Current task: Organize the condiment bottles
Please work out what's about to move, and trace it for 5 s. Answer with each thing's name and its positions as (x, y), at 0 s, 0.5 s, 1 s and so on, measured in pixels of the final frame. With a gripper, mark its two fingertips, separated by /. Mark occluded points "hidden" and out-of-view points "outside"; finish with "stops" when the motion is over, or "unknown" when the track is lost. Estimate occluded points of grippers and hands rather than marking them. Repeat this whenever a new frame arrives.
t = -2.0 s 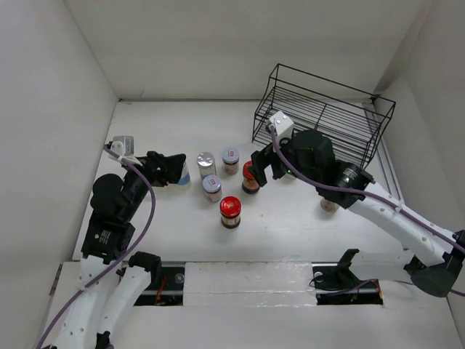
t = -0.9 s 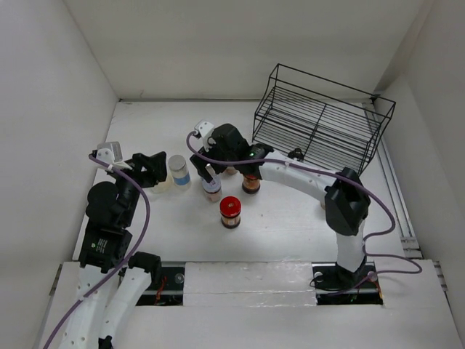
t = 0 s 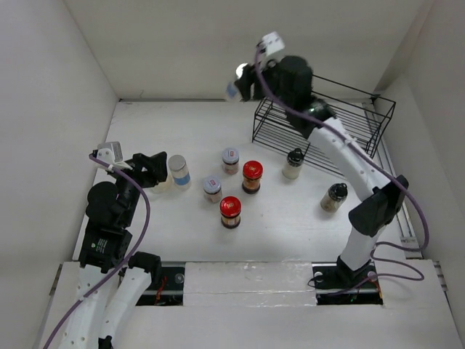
silver-lidded shaker with blue label: (237, 82) (293, 41) (290, 63) (286, 79) stops
silver-lidded shaker with blue label: (179, 172) (179, 172) (179, 172) (179, 172) (179, 172) (179, 172) (179, 172) (203, 155) (283, 79) (318, 61) (311, 78)
robot's left gripper: (144, 155)/(164, 152) (145, 155)/(164, 152) (146, 155)/(165, 152) (146, 155)/(165, 152) (145, 155)/(165, 151) (121, 161)/(139, 152) (124, 161)/(143, 152) (129, 159)/(148, 152) (131, 159)/(151, 151) stops
robot's right gripper: (234, 83)/(251, 75) (291, 37)/(310, 34) (289, 54)/(306, 52) (283, 74)/(298, 72) (278, 70)/(302, 67) (187, 155)/(202, 135) (175, 177)/(188, 158) (183, 170)/(192, 158) (282, 54)/(300, 48) (315, 61)/(331, 59) (306, 75)/(321, 73)

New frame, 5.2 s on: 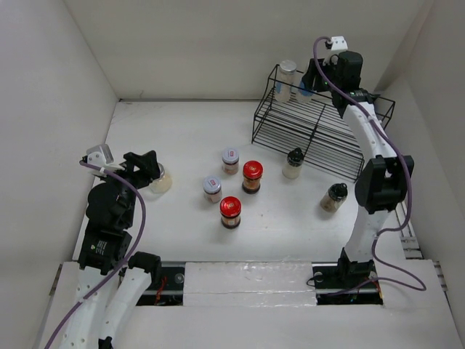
red-lidded sauce jar: (251, 177) (251, 177) (251, 177) (252, 177) (253, 178) (274, 130) (303, 104) (332, 82) (324, 90) (320, 93) (320, 93)
robot's right gripper: (302, 78)/(318, 76) (296, 77)/(319, 74) (250, 156)/(271, 144) (245, 182)/(265, 169) (242, 177)/(257, 167) (264, 129)/(283, 121) (329, 56)/(351, 56) (331, 66)/(351, 66) (316, 79)/(335, 79) (314, 76)/(338, 76) (250, 146)/(269, 133)

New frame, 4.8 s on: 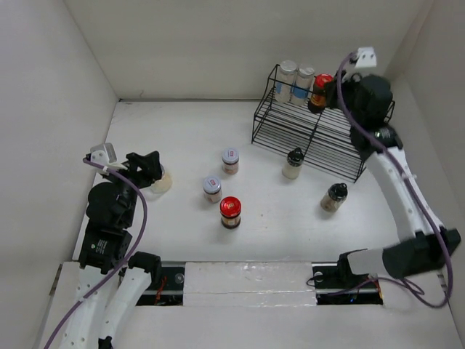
red-lidded sauce jar: (230, 212) (230, 212) (230, 212) (239, 195) (293, 111) (346, 82) (349, 88) (347, 99) stops
robot's left gripper: (138, 157)/(156, 151) (138, 157)/(157, 152) (138, 157)/(161, 152) (139, 157)/(163, 151) (143, 157)/(162, 153) (143, 157)/(163, 153) (143, 156)/(164, 152) (144, 156)/(164, 152) (144, 156)/(164, 152) (146, 156)/(163, 153) (118, 165)/(139, 157)
robot's right gripper: (322, 83)/(324, 83) (235, 214)/(251, 193) (225, 223)/(240, 202) (223, 216)/(234, 201) (289, 102)/(312, 96) (340, 69)/(363, 70) (343, 72)/(365, 73) (339, 90)/(359, 91) (339, 82)/(364, 85) (288, 108)/(298, 105) (181, 191)/(193, 168)

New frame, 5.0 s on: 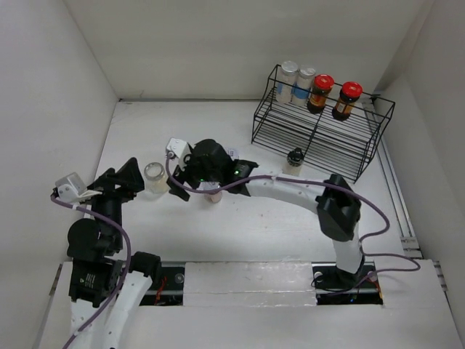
round glass jar of pale powder: (157, 178) (157, 178) (157, 178) (157, 177) (161, 177) (173, 178) (186, 178) (187, 176) (205, 146) (251, 94) (283, 97)
robot's left gripper: (112, 167)/(133, 157) (110, 169)/(131, 158) (115, 166)/(137, 156) (118, 164)/(141, 155) (119, 164)/(142, 155) (120, 163)/(143, 155) (121, 163)/(144, 155) (123, 162)/(146, 155) (123, 162)/(146, 155) (125, 162)/(148, 155) (128, 161)/(151, 153)
robot's right gripper: (171, 190)/(182, 166) (151, 184)/(161, 163) (146, 183)/(157, 165) (143, 181)/(156, 164) (142, 174)/(152, 161) (176, 181)/(188, 168) (176, 180)/(191, 164) (175, 175)/(188, 162) (177, 155)/(191, 141) (254, 80)/(273, 75) (273, 86)/(291, 82)

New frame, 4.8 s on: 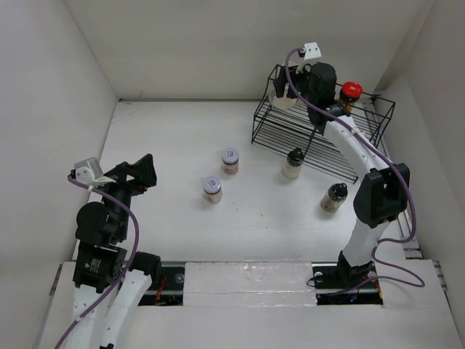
round glass jar of pale powder: (285, 94) (281, 102) stops
small white-lidded jar: (230, 161) (230, 161) (230, 161) (230, 161) (230, 161) (283, 119) (306, 116) stops
robot's left gripper: (126, 161)/(149, 154) (129, 160)/(152, 153) (131, 160)/(153, 153) (137, 159)/(152, 155) (137, 159)/(152, 155) (137, 159)/(153, 155) (138, 158)/(154, 155) (138, 159)/(155, 155) (142, 158)/(152, 156) (140, 159)/(157, 156) (141, 159)/(158, 156)
robot's right gripper: (274, 81)/(293, 77) (267, 95)/(288, 90) (279, 102)/(281, 101) (233, 173)/(252, 162) (222, 161)/(235, 153) (263, 123)/(280, 117) (301, 111)/(319, 110) (292, 106)/(316, 103) (257, 139)/(262, 137) (216, 206)/(230, 187) (202, 192)/(213, 179)

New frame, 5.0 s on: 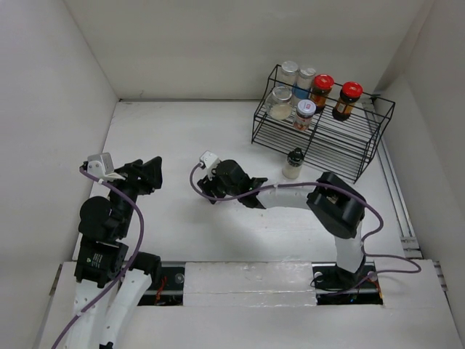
small white-lidded jar: (212, 188) (309, 119) (322, 125) stops
black-capped bottle of white powder: (293, 164) (293, 164) (293, 164) (293, 164) (293, 164) (293, 164) (293, 163) (335, 137) (343, 129) stops
robot's left gripper: (141, 159)/(158, 156) (141, 159)/(159, 156) (143, 159)/(160, 157) (143, 159)/(160, 157) (144, 159)/(162, 157) (146, 160)/(163, 158) (146, 159)/(163, 157) (147, 159)/(164, 157) (147, 159)/(164, 157) (148, 159)/(165, 158) (154, 160)/(171, 161)
robot's right gripper: (203, 192)/(214, 179) (294, 110)/(314, 107) (322, 118)/(340, 119) (314, 111)/(340, 112) (279, 160)/(303, 157) (282, 156)/(305, 154) (293, 148)/(300, 148) (344, 117)/(352, 119) (348, 114)/(356, 116) (340, 114)/(368, 121) (340, 171)/(360, 182)

